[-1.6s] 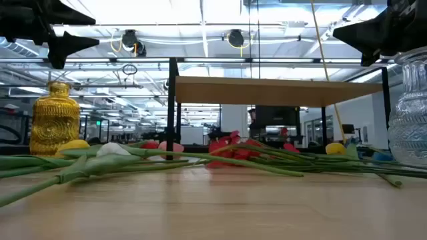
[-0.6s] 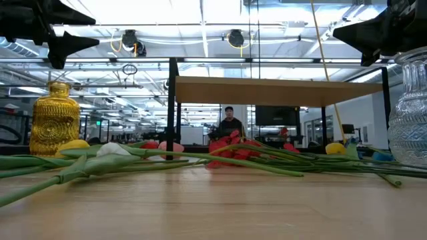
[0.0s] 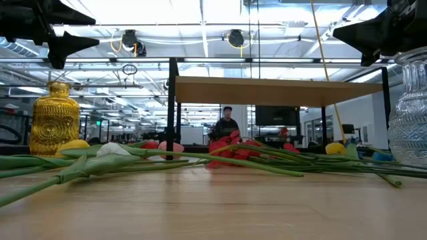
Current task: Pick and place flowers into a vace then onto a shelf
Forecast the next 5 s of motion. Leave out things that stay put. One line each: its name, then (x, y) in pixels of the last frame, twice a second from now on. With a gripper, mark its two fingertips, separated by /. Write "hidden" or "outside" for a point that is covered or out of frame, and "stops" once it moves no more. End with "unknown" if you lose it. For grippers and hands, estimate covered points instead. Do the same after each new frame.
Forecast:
yellow glass vase: (55, 121) (55, 121) (55, 121) (55, 121) (55, 121) (55, 121) (55, 121) (55, 121) (87, 86) (128, 42) (163, 11)
robot's left gripper: (99, 41)/(95, 21) (99, 41)/(95, 21) (100, 38)/(96, 20) (96, 14)/outside outside (94, 6)/outside (58, 61)/(57, 56) (57, 90)/(57, 87) (58, 99)/(57, 96) (78, 45)/(78, 43) outside
robot's right gripper: (337, 45)/(337, 46) (337, 45)/(337, 46) (338, 31)/(338, 31) (340, 21)/(340, 21) outside outside outside outside outside outside outside

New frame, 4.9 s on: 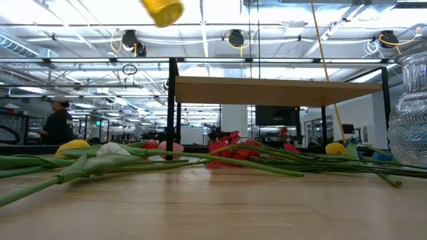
yellow glass vase: (160, 7) (176, 30) (191, 53) stops
clear glass vase: (414, 111) (414, 111) (414, 111) (414, 111) (414, 111) (414, 111) (414, 111) (413, 110) (395, 93) (309, 13) (320, 35)
robot's left gripper: outside (188, 26)/(188, 25) (192, 36)/(190, 34) (193, 37)/(189, 36) (198, 28)/(193, 28) outside outside outside outside outside outside
robot's right gripper: outside outside outside outside outside outside outside/(425, 43) outside/(414, 83) (424, 60)/(422, 62) outside (337, 10)/(339, 12)

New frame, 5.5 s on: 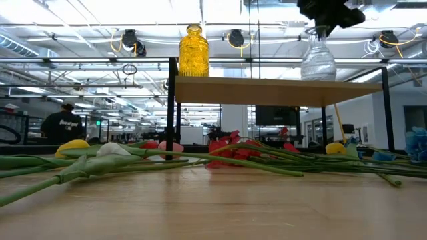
robot's right gripper: (319, 41)/(321, 42) (317, 43)/(322, 45) (314, 35)/(320, 40) (321, 27)/(326, 32) outside outside outside outside outside outside outside

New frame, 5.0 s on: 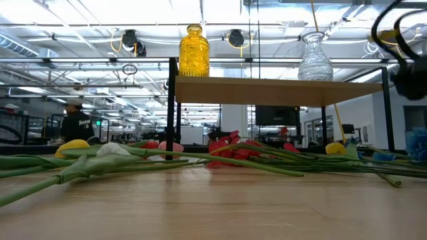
blue flower bunch: (404, 151) hidden hidden hidden (318, 8) (315, 12) (314, 15) (315, 18) stops
robot's left gripper: outside outside outside outside outside outside outside outside outside outside (89, 4)/outside

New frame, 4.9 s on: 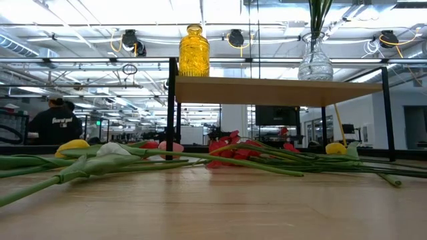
red tulip: (97, 153) (97, 153) (97, 153) (96, 153) (95, 153) (108, 91) (120, 39) (147, 13) (181, 6) (185, 8) (190, 11)
yellow tulip: (163, 156) (163, 156) (163, 156) (163, 156) (163, 156) (161, 122) (82, 83) (3, 60) hidden hidden hidden
pink tulip: (110, 157) (110, 157) (110, 157) (110, 157) (110, 157) (104, 154) (99, 156) (97, 160) stops
robot's left gripper: outside (69, 62)/(83, 54) (108, 131)/(120, 124) (118, 148)/(129, 142) (124, 162)/(125, 162) (138, 72)/(138, 71) outside outside outside outside outside
robot's right gripper: outside outside outside (378, 25)/(365, 57) (308, 57)/(307, 77) (304, 59)/(302, 79) (297, 53)/(296, 73) (285, 46)/(285, 67) (279, 41)/(280, 64) stops

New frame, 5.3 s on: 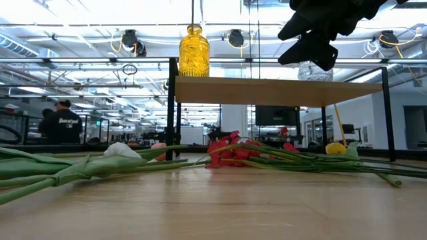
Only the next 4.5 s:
red tulip: (193, 12) (194, 19) (196, 21) (201, 23) stops
red flower bunch: (294, 157) (294, 157) (294, 157) (294, 157) (291, 158) (288, 158) (275, 84) (260, 1) hidden hidden
robot's left gripper: outside outside outside (116, 18)/(118, 6) (98, 58)/(104, 49) (105, 62)/(111, 54) (106, 61)/(111, 53) (103, 58)/(107, 50) stops
robot's right gripper: (279, 42)/(280, 64) (279, 42)/(280, 64) (279, 41)/(280, 64) (286, 54)/(286, 74) (323, 152)/(321, 159) (323, 182)/(322, 184) (313, 120)/(313, 120) outside outside outside

